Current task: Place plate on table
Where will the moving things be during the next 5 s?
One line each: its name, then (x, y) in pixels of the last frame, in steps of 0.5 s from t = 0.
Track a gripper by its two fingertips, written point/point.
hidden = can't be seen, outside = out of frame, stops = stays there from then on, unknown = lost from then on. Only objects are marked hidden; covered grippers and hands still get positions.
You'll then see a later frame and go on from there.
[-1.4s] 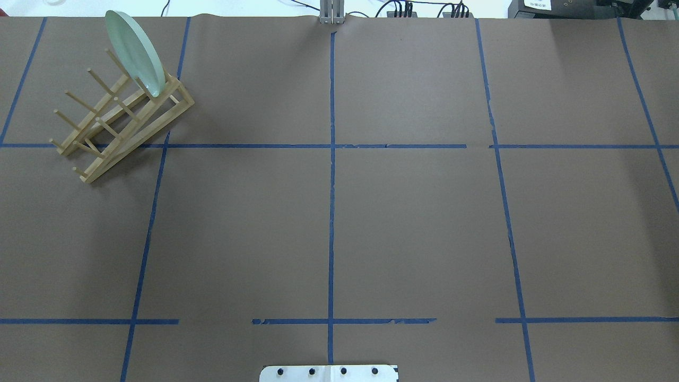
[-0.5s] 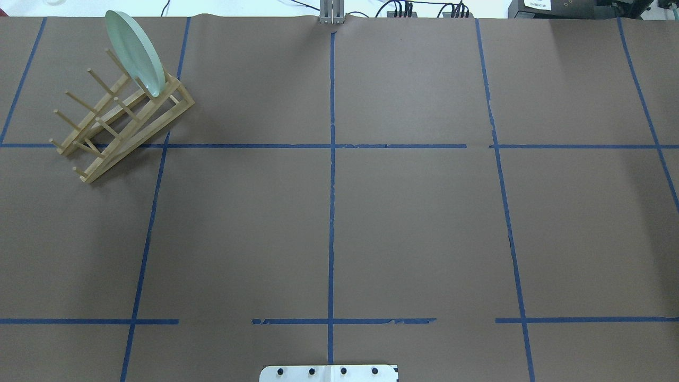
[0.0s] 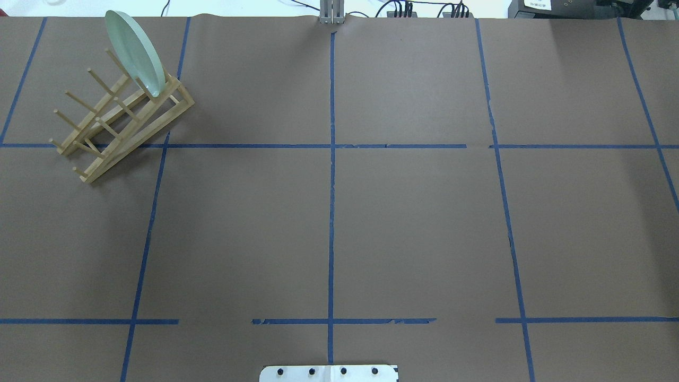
robot's left gripper: outside outside/(13, 37) (56, 32)/(91, 7) (94, 30)/outside (95, 30)/outside (99, 31)/outside (105, 32)/(117, 1) (117, 36)/(127, 10) (124, 26)/(128, 18) (128, 21)/(130, 18) (131, 11)/(132, 9)

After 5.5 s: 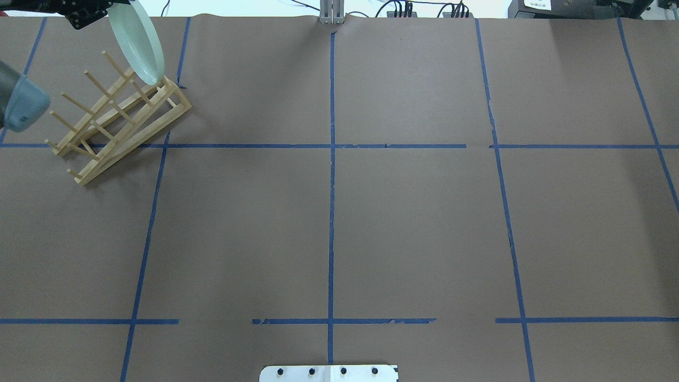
pale green plate: (136, 40) (148, 39) (187, 77) (209, 129) (224, 177) (230, 207) (230, 219) stops
robot's left gripper: outside outside (189, 22)/(190, 21) (232, 92)/(232, 91) (249, 153)/(250, 152) (265, 180)/(265, 179) (262, 196)/(270, 192) (237, 135)/(275, 119) (89, 30)/(136, 34) outside outside

